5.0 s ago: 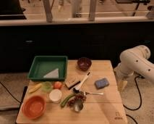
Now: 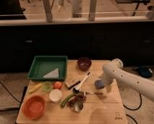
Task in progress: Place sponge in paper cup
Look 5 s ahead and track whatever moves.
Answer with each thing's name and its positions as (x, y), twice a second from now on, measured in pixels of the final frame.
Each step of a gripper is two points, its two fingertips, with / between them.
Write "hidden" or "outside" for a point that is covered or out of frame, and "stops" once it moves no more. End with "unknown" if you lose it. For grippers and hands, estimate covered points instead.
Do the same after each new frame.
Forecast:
robot's right gripper: (106, 91)/(98, 78) (107, 91)/(98, 78) (107, 91)/(99, 78) (108, 91)/(99, 79) (109, 91)/(99, 79) (109, 91)/(100, 79) (110, 92)/(100, 80) (110, 92)/(100, 80) (111, 92)/(100, 81) stops

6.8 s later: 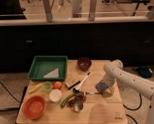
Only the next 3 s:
blue sponge: (102, 86) (102, 87) (101, 87) (100, 87) (100, 88) (99, 88) (99, 89)
robot's right gripper: (111, 92)/(99, 82) (108, 90)/(100, 83) (104, 87)/(103, 86) (104, 86)/(103, 85) (104, 85)/(103, 84) (102, 85)/(101, 84) (99, 85)/(98, 85)

